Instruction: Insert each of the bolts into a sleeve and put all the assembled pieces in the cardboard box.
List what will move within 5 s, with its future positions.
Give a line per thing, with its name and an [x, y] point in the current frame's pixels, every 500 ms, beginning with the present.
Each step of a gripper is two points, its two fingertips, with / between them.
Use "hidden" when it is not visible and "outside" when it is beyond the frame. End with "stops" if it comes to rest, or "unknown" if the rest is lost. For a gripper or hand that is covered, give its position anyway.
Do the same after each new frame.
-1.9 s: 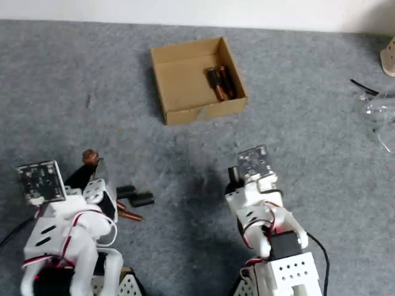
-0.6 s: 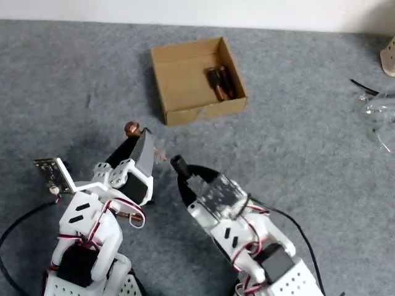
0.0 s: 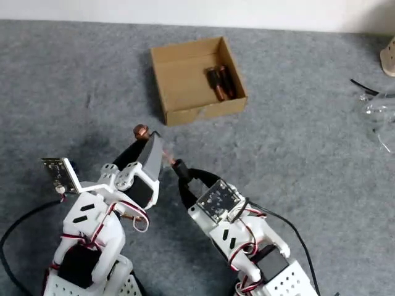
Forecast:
copper bolt: [157, 147] [157, 146] [162, 152] [171, 160] [176, 161] [177, 159] [179, 161] [184, 174] [189, 188] [188, 187] hidden
black sleeve: [183, 171] [180, 172] [180, 174] [182, 174] [184, 172] [186, 169] [188, 172] [195, 197] [201, 222] [200, 222] hidden
left gripper: [147, 137]/[156, 132] [146, 136]/[155, 131] [153, 143]/[161, 139] [164, 153]/[172, 149] [168, 156]/[186, 154] [168, 157]/[200, 158] [165, 156]/[210, 159] [156, 152]/[200, 151] [146, 148]/[189, 144] [141, 147]/[185, 140] [136, 146]/[179, 138]
right gripper: [181, 179]/[190, 170] [179, 181]/[188, 171] [178, 182]/[187, 172] [179, 181]/[188, 171] [182, 179]/[190, 170] [184, 178]/[193, 169] [187, 178]/[195, 168] [191, 178]/[198, 171] [195, 178]/[200, 175] [199, 192]/[204, 188] [201, 210]/[208, 206]

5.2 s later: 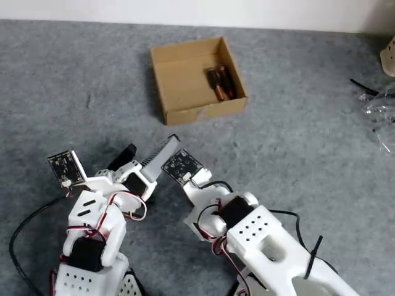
copper bolt: hidden hidden hidden hidden [189, 187] hidden hidden hidden [188, 179] stops
black sleeve: hidden hidden hidden hidden hidden hidden hidden hidden [205, 170] [208, 169] [214, 168]
left gripper: [133, 146]/[175, 136] [132, 147]/[174, 136] [129, 144]/[170, 133] [125, 140]/[166, 128] [122, 137]/[161, 125] [121, 137]/[157, 123] [119, 136]/[153, 121] [119, 136]/[152, 121] [120, 136]/[152, 121] [129, 144]/[160, 130] [145, 158]/[174, 145]
right gripper: [201, 218]/[209, 213] [198, 221]/[213, 211] [196, 223]/[213, 213] [195, 225]/[212, 215] [194, 226]/[211, 217] [195, 225]/[210, 217] [197, 223]/[209, 217] [198, 207]/[210, 201] [198, 187]/[212, 181] [202, 178]/[216, 172] [208, 177]/[222, 171]

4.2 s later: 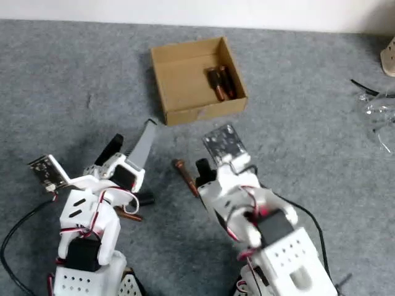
copper bolt: [188, 179] [188, 179] [188, 180] [189, 180] [189, 181] [190, 181] [186, 180] [173, 169] [156, 153] [152, 145] [152, 139]
black sleeve: [205, 170] [211, 169] [217, 168] [222, 167] [226, 167] [227, 166] [227, 168] [226, 168] [226, 166] [215, 166] [200, 167]
left gripper: [120, 136]/[152, 121] [136, 149]/[166, 136] [151, 163]/[180, 151] [165, 176]/[192, 165] [172, 185]/[198, 179] [178, 185]/[200, 182] [180, 183]/[193, 180] [170, 172]/[179, 169] [152, 154]/[161, 149] [149, 144]/[158, 140] [150, 137]/[159, 134]
right gripper: [199, 179]/[212, 173] [204, 178]/[218, 172] [210, 177]/[225, 171] [215, 176]/[230, 170] [218, 175]/[234, 170] [220, 175]/[235, 170] [219, 176]/[235, 171] [219, 176]/[234, 171] [218, 174]/[234, 168] [207, 174]/[222, 167] [193, 176]/[208, 166]

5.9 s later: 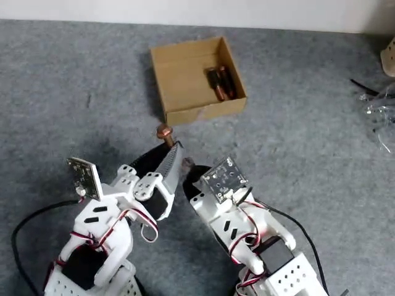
copper bolt: [175, 147] [178, 146] [179, 148] [184, 156] [187, 161] [193, 168] [206, 168] [213, 167] [218, 164] [221, 152] [216, 107]
black sleeve: [191, 168] [191, 168] [191, 168] [192, 169] [191, 170] [194, 171] [206, 169] [213, 167] [218, 164] [221, 152] [216, 107]
left gripper: [170, 145]/[180, 142] [173, 140]/[183, 137] [174, 143]/[184, 140] [181, 153]/[190, 151] [183, 156]/[199, 158] [179, 157]/[221, 170] [170, 152]/[210, 160] [160, 146]/[191, 150] [150, 139]/[165, 140] [141, 133]/[145, 132] [141, 133]/[145, 132]
right gripper: [185, 178]/[199, 166] [185, 178]/[199, 167] [185, 178]/[199, 167] [185, 178]/[199, 168] [185, 178]/[199, 168] [188, 178]/[202, 169] [199, 177]/[213, 168] [206, 173]/[220, 165] [211, 169]/[225, 161] [213, 156]/[229, 149] [209, 111]/[223, 105]

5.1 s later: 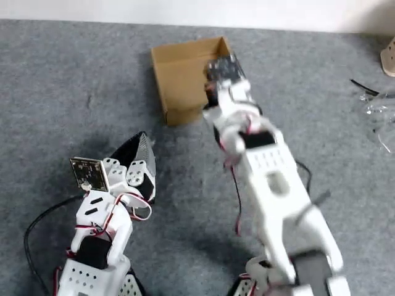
copper bolt: [215, 97] [227, 85] hidden hidden hidden hidden [213, 96] stops
black sleeve: [215, 97] [226, 84] hidden hidden hidden hidden [212, 96] stops
right gripper: [209, 102]/[222, 96] [221, 86]/[234, 82] [220, 80]/[232, 76] [214, 86]/[227, 82] [209, 92]/[222, 87] [213, 87]/[229, 81] [218, 79]/[239, 73] [235, 81]/[264, 74] [238, 126]/[267, 117] [236, 150]/[264, 142] [234, 167]/[261, 160]

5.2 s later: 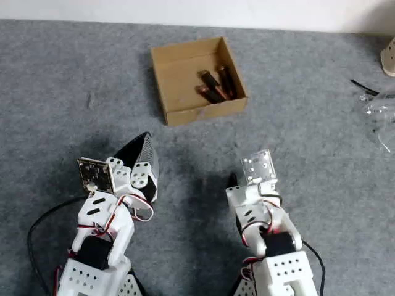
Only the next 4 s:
black sleeve: hidden hidden [123, 192] [123, 192] [123, 192] [124, 191] [124, 188] [125, 184] [125, 183]
left gripper: [146, 133]/[149, 133] [118, 146]/[121, 146] [90, 160]/[93, 159] [87, 176]/[92, 174] [91, 195]/[103, 190] [95, 205]/[112, 199] [100, 211]/[120, 204] [103, 208]/[122, 198] [102, 207]/[114, 199]
right gripper: [233, 174]/[259, 166] [233, 164]/[259, 157] [233, 154]/[260, 147] stops

